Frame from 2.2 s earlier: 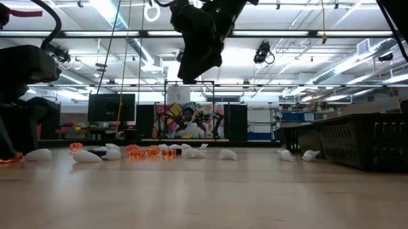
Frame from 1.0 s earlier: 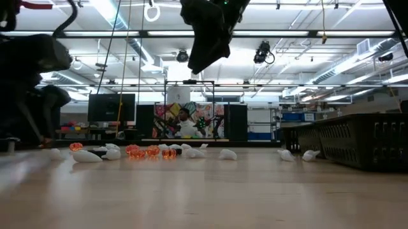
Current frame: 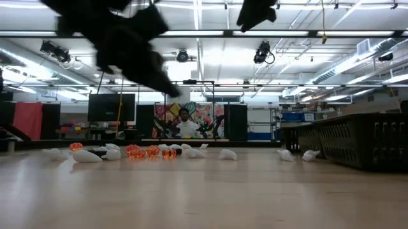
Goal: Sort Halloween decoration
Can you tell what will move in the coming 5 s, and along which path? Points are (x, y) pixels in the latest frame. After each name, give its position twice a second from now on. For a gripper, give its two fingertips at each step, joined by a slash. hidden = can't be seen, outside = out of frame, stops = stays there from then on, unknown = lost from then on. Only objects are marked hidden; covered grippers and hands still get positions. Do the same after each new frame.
orange translucent pumpkin: (173, 93) (279, 95) (341, 102) hidden hidden hidden hidden hidden hidden hidden hidden
orange translucent pumpkin: (152, 151) (152, 151) (152, 151) (152, 151) (152, 151) (152, 151) (152, 151) (153, 151) (156, 151) (204, 135) (263, 116)
robot's left gripper: (182, 94)/(179, 94) (282, 96)/(286, 96) (339, 103)/(346, 103) (325, 104)/(335, 104) (242, 98)/(244, 98) (164, 136)/(163, 136) (158, 151)/(152, 153) (153, 160)/(148, 164) (158, 156)/(155, 158) (180, 140)/(178, 141) (241, 118)/(243, 118)
robot's right gripper: (238, 25)/(242, 31) outside/(263, 7) outside outside outside outside outside/(262, 1) stops

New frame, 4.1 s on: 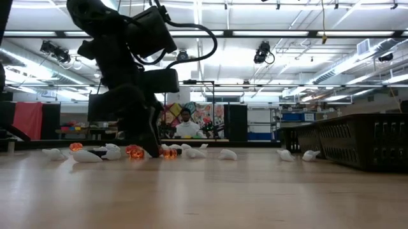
orange translucent pumpkin: (157, 151) (216, 132) (275, 113) (334, 99) hidden hidden hidden hidden hidden hidden hidden
robot's left gripper: (161, 154)/(158, 156) (189, 132)/(188, 133) (260, 106)/(263, 105) (334, 100)/(342, 99) (344, 115)/(357, 114) (333, 79)/(346, 76) (262, 88)/(264, 87) (162, 114)/(161, 114) (138, 126)/(137, 128) (143, 128)/(137, 130) (143, 130)/(132, 130)
robot's right gripper: outside/(261, 0) outside/(261, 0) outside outside outside outside outside outside outside outside outside

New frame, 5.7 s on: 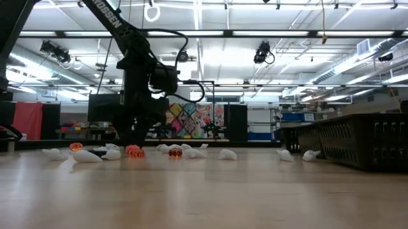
small black decoration: (131, 146) (130, 144) (163, 120) (252, 67) (346, 77) hidden hidden hidden hidden hidden hidden
robot's left gripper: (138, 151)/(126, 151) (130, 152)/(130, 152) (158, 126)/(158, 126) (253, 54)/(253, 53) (389, 48)/(390, 47) (383, 107)/(387, 105) (371, 106)/(380, 101) (281, 77)/(279, 73) (238, 130)/(232, 129) (232, 155)/(223, 156) (226, 165)/(221, 166)

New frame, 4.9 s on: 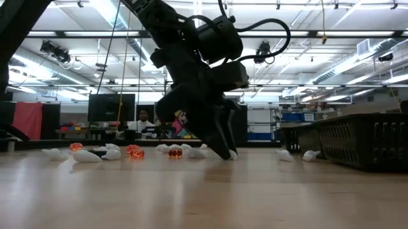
white ghost figure: (229, 155) (230, 154) (233, 152) (241, 122) (289, 82) (299, 121) hidden hidden hidden hidden hidden
robot's left gripper: (227, 164)/(221, 166) (226, 163)/(224, 164) (233, 155)/(232, 155) (245, 121)/(245, 120) (293, 82)/(294, 82) (301, 129)/(302, 129) (301, 130)/(306, 129) (291, 96)/(296, 93) (239, 83)/(239, 81) (178, 91)/(177, 87) (132, 103)/(131, 99)
robot's right gripper: outside outside outside outside outside outside outside outside outside (207, 16)/(212, 25) (191, 79)/(195, 86)

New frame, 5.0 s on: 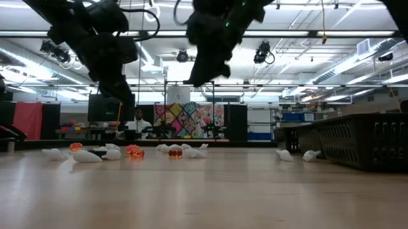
orange translucent pumpkin: (175, 153) (175, 153) (175, 153) (191, 151) (193, 151) (193, 151) (192, 151) (229, 122) (273, 99) (317, 101) hidden
white ghost figure: (194, 153) (194, 153) (194, 153) (199, 154) (202, 154) stops
robot's left gripper: (132, 103)/(131, 99) (129, 104)/(128, 99) (128, 104)/(127, 100) (125, 105)/(124, 101) (125, 106)/(123, 102) (124, 106)/(123, 102) (122, 107)/(121, 103) (121, 109)/(120, 105) (123, 109)/(121, 105) (136, 99)/(135, 95) (137, 99)/(135, 95)
robot's right gripper: (191, 79)/(195, 86) (182, 119)/(181, 123) (170, 148)/(166, 144) (180, 157)/(177, 154) (196, 157)/(191, 154) (194, 156)/(191, 155) (194, 156)/(191, 154) (209, 139)/(206, 138) (280, 93)/(275, 98) (337, 124)/(330, 128) (348, 123)/(338, 128)

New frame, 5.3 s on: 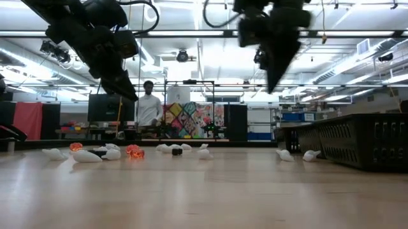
orange translucent pumpkin: (133, 151) (133, 151) (133, 151) (133, 151) (135, 150) (136, 151) (151, 138) (210, 121) (279, 107) hidden hidden
orange translucent pumpkin: (137, 153) (137, 153) (138, 153) (140, 153) (141, 153) (141, 153) (144, 153) stops
robot's left gripper: (135, 98)/(133, 93) (115, 115)/(106, 110) (135, 140)/(125, 141) (136, 158)/(126, 162) (130, 161)/(126, 162) (128, 161)/(126, 162) (150, 141)/(148, 141) (205, 126)/(205, 126) (300, 105)/(301, 104) (326, 131)/(329, 131) (323, 122)/(331, 120)
robot's right gripper: (272, 88)/(269, 94) (222, 75)/(225, 80) (221, 74)/(226, 80) (220, 73)/(226, 80) (220, 73)/(226, 80) (221, 72)/(226, 79) (233, 55)/(238, 61) (244, 20)/(249, 26) outside outside outside

